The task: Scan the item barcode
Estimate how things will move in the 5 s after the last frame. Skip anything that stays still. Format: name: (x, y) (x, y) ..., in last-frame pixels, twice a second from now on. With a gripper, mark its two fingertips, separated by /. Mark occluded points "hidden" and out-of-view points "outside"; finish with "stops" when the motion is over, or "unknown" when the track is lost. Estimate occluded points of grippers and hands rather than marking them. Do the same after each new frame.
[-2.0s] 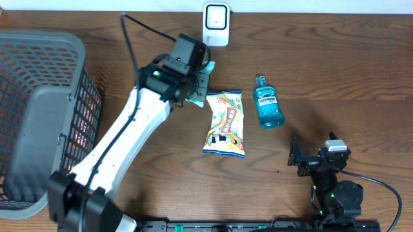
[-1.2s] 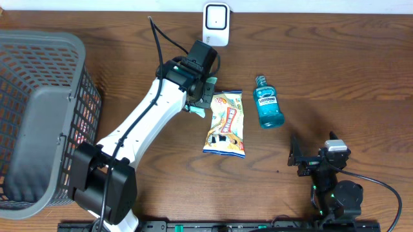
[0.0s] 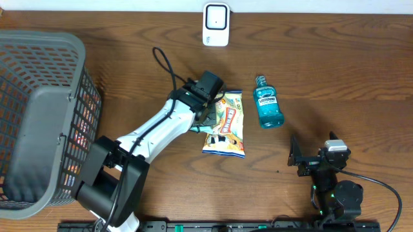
teal wipes packet: (205, 117) (193, 117) (181, 118) (176, 119) stops
robot's left gripper: (199, 115)/(205, 115) (167, 124)/(187, 119) (164, 119)/(192, 115) (146, 79)/(180, 75) (80, 30)/(129, 20) (55, 42)/(113, 38) outside/(52, 59) outside outside/(7, 106) (38, 143)/(40, 108) (60, 161)/(63, 130)

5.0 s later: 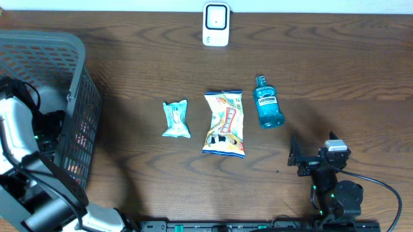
red candy bar: (81, 130) (82, 138) (82, 141) (81, 140) (82, 141) (84, 142) (73, 134) (37, 88) (87, 53) (179, 85) (202, 116)
robot's left gripper: (60, 161)/(63, 130) (75, 168)/(78, 149) (73, 160)/(73, 159) (37, 146)/(40, 124) (52, 125)/(72, 99) (73, 149)/(94, 127) (83, 139)/(84, 138) (22, 84)/(22, 83) (97, 48)/(98, 48) (192, 90)/(194, 90) (200, 111)/(201, 111)

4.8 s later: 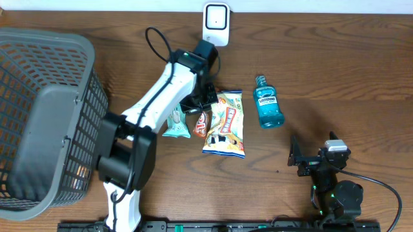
red candy bar: (205, 113) (198, 120) stops
robot's left gripper: (205, 110)/(206, 110) (184, 118)/(207, 109) (114, 46)/(151, 28) outside (19, 166)/(20, 131) (40, 176)/(37, 145) (55, 185)/(52, 155) (51, 183)/(48, 153) (63, 183)/(64, 152) (64, 189)/(74, 158) (77, 191)/(84, 173)

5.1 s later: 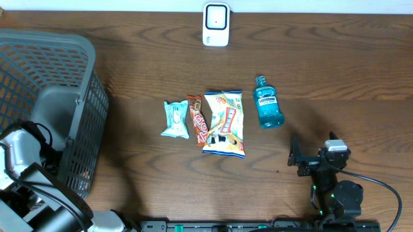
small orange packet: (81, 177) (61, 164) (46, 147) (34, 108) (70, 72) (146, 92) (221, 113) (246, 120) stops
robot's left gripper: (78, 186)/(82, 176) (62, 168)/(64, 161) (40, 150)/(42, 141) (13, 119)/(14, 110) (80, 65)/(84, 60) (212, 86)/(220, 86) (240, 106)/(249, 108) (224, 66)/(256, 74) outside (32, 55)/(97, 55) (28, 129)/(94, 132)

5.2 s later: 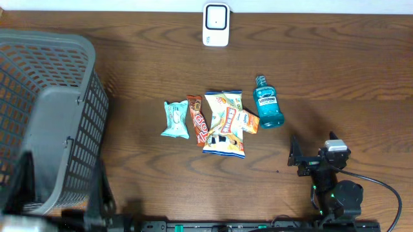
robot's left gripper: (35, 156)/(102, 163) outside outside outside (51, 144)/(104, 146) (99, 125)/(136, 128) (124, 165)/(152, 162) stops
robot's right gripper: (293, 135)/(328, 132) (293, 135)/(328, 132) (293, 135)/(328, 132) (293, 135)/(328, 132) (293, 135)/(328, 132) (293, 135)/(328, 132) (293, 135)/(328, 132) (283, 138)/(315, 131) (270, 145)/(294, 134) (265, 122)/(291, 121) (249, 124)/(267, 124)

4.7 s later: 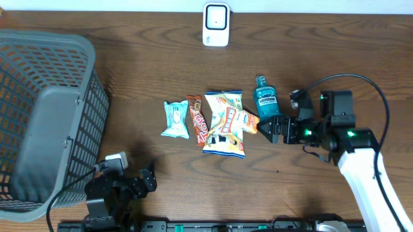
small orange packet: (247, 121) (247, 121) (247, 121) hidden hidden hidden (246, 123) (246, 123) (244, 125) (240, 127) (237, 129)
robot's right gripper: (258, 125)/(281, 126) (247, 119)/(264, 116) (246, 107)/(274, 107) (234, 120)/(265, 119) (229, 120)/(253, 126) (233, 116)/(257, 125) (237, 108)/(258, 116) (239, 117)/(250, 121) (245, 115)/(246, 115) (232, 122)/(233, 122) (231, 125)/(232, 125)

